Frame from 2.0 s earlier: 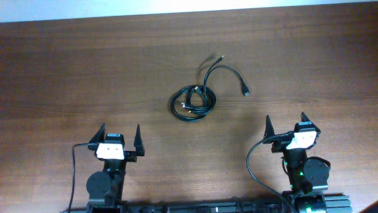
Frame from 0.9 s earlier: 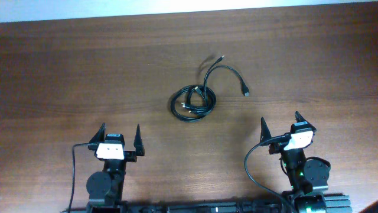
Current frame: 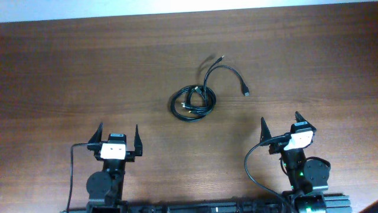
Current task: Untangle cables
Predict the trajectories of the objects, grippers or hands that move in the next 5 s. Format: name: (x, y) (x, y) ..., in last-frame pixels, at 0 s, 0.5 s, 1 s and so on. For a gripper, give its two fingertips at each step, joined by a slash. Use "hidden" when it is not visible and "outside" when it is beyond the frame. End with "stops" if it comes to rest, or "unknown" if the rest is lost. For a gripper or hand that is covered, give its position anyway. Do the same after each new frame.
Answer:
robot's left gripper: (104, 124)/(136, 126) (103, 124)/(136, 126) (112, 130)/(142, 133) (120, 126)/(148, 130) (134, 106)/(159, 110) (137, 97)/(162, 102) (137, 94)/(164, 98) (155, 103)/(177, 103) (164, 113)/(179, 105) (166, 111)/(182, 103) (173, 109)/(178, 105)
robot's right gripper: (263, 118)/(294, 113) (263, 118)/(294, 113) (263, 118)/(294, 113) (263, 118)/(294, 113) (263, 118)/(294, 113) (263, 118)/(294, 113) (265, 118)/(295, 114) (271, 116)/(302, 116) (258, 110)/(286, 110) (247, 113)/(272, 113) (247, 113)/(272, 113)

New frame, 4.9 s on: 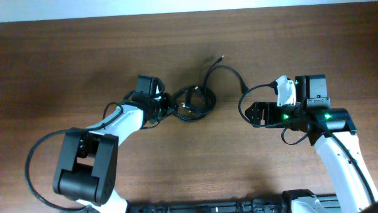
thin black USB cable: (201, 95) (214, 95) (231, 96) (235, 101) (237, 102) (239, 103) (220, 99) (202, 96) (190, 93) (217, 97) (216, 90)
black cable with gold plug: (194, 104) (204, 103) (220, 96) (223, 98) (227, 101) (232, 102) (214, 96) (197, 93) (180, 85) (213, 91) (214, 84)
black cable with wide plug: (206, 94) (216, 96) (231, 98) (235, 102) (237, 105) (240, 106) (219, 101) (198, 97) (184, 93) (210, 102) (210, 96)
robot's left gripper: (171, 111)/(178, 106) (187, 106)/(187, 106) (206, 87)/(206, 87) (209, 92)/(209, 92) (215, 93)/(215, 93) (220, 93)/(220, 93) (194, 88)/(194, 88) (157, 71)/(157, 71) (151, 68)/(151, 68) (191, 61)/(191, 61) (194, 52)/(194, 52)
robot's right gripper: (247, 113)/(272, 113) (247, 112)/(272, 112) (245, 104)/(269, 105) (230, 98)/(244, 101) (231, 98)/(240, 100) (236, 98)/(240, 99) (237, 103)/(237, 103) (261, 106)/(261, 106) (270, 99)/(286, 106) (229, 96)/(243, 98) (230, 106)/(233, 107)

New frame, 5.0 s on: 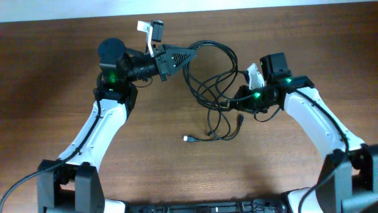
thin black USB cable: (216, 90) (201, 80) (222, 116) (223, 116) (224, 116) (224, 115) (221, 109) (228, 62) (249, 18) (288, 39) (328, 80)
black cable with gold plug: (214, 84) (198, 76) (221, 121) (221, 121) (221, 122) (221, 122) (216, 118) (229, 96) (235, 86) stops
black cable with wide plug: (210, 96) (200, 85) (219, 123) (219, 123) (219, 124) (219, 124) (217, 123) (223, 101) (221, 90) stops
robot's left gripper: (194, 52)/(194, 52) (183, 56)/(183, 56) (166, 79)/(183, 82) (163, 83)/(182, 86) stops
robot's right gripper: (230, 106)/(233, 107) (235, 112)/(243, 114) (245, 100)/(257, 103) (242, 99)/(256, 101) (252, 91)/(268, 95) (248, 88)/(252, 89) (234, 79)/(235, 79) (262, 2)/(262, 2) outside outside outside

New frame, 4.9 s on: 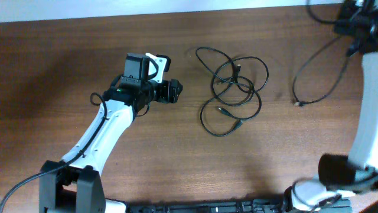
thin black USB cable: (322, 76) (354, 99) (365, 109) (364, 111) stops
black cable with gold plug: (237, 85) (237, 85) (237, 85) (237, 85) (237, 85) (237, 85) (237, 82) (231, 62) (230, 80) (229, 94) (244, 52)
black cable with wide plug: (219, 89) (219, 89) (219, 89) (219, 89) (219, 89) (218, 89) (215, 90) (212, 89) (212, 94) (211, 94) (222, 84)
robot's left gripper: (163, 84)/(182, 88) (163, 85)/(182, 88) (163, 85)/(182, 88) (163, 85)/(182, 88) (158, 87)/(179, 90) (132, 93)/(158, 92) stops
robot's right gripper: (367, 21)/(367, 21) outside (341, 54)/(366, 70) (327, 75)/(353, 90) (258, 77)/(283, 78) (256, 80)/(270, 82) (248, 80)/(249, 80) (242, 19)/(242, 19) (254, 85)/(254, 85) (238, 67)/(238, 67) outside

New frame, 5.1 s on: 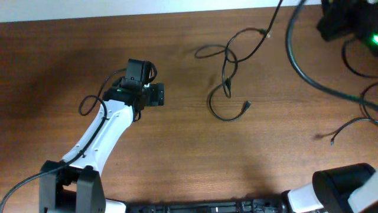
black cable with gold plug: (248, 41) (243, 50) (243, 50) (243, 50) (250, 43) (297, 65) (332, 85) (341, 90) (351, 95) (354, 98) (354, 98)
black cable with wide plug: (224, 82) (221, 92) (221, 92) (221, 92) (211, 81) (192, 77) (189, 78) (196, 77) (204, 77) (207, 77) (213, 82)
robot's left gripper: (134, 93)/(159, 93) (159, 83)/(182, 84) (188, 83)/(205, 88) (204, 94)/(215, 98) (188, 74)/(188, 74) (120, 73)/(120, 73) (133, 79)/(133, 79) (161, 84)/(161, 84) (161, 84)/(161, 84) (167, 80)/(167, 80) (188, 88)/(196, 93)
robot's right gripper: outside outside outside outside (303, 3)/(303, 3) (375, 28)/(376, 28) outside outside outside (346, 63)/(368, 82) (260, 57)/(283, 62)

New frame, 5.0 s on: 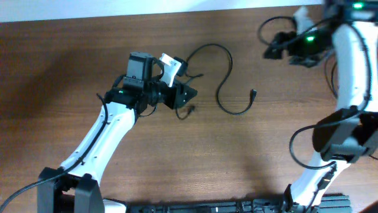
black cable with wide plug: (213, 82) (213, 80) (212, 80) (213, 81) (221, 80) (250, 73) (307, 62) (347, 64) (351, 73) (341, 76) (341, 76)
robot's left gripper: (188, 88)/(196, 93) (188, 90)/(188, 90) (182, 92)/(182, 92) (193, 93)/(193, 93) (191, 95)/(197, 99) (158, 91)/(181, 101) (157, 90)/(180, 101) (156, 90)/(180, 101) (156, 90)/(180, 101) (156, 85)/(181, 96) (115, 88)/(143, 86)
robot's right gripper: (260, 57)/(283, 62) (206, 64)/(230, 70) (194, 71)/(209, 87) (195, 76)/(202, 86) (199, 81)/(199, 82) (246, 60)/(246, 60) outside outside outside (369, 38)/outside (280, 37)/(311, 39)

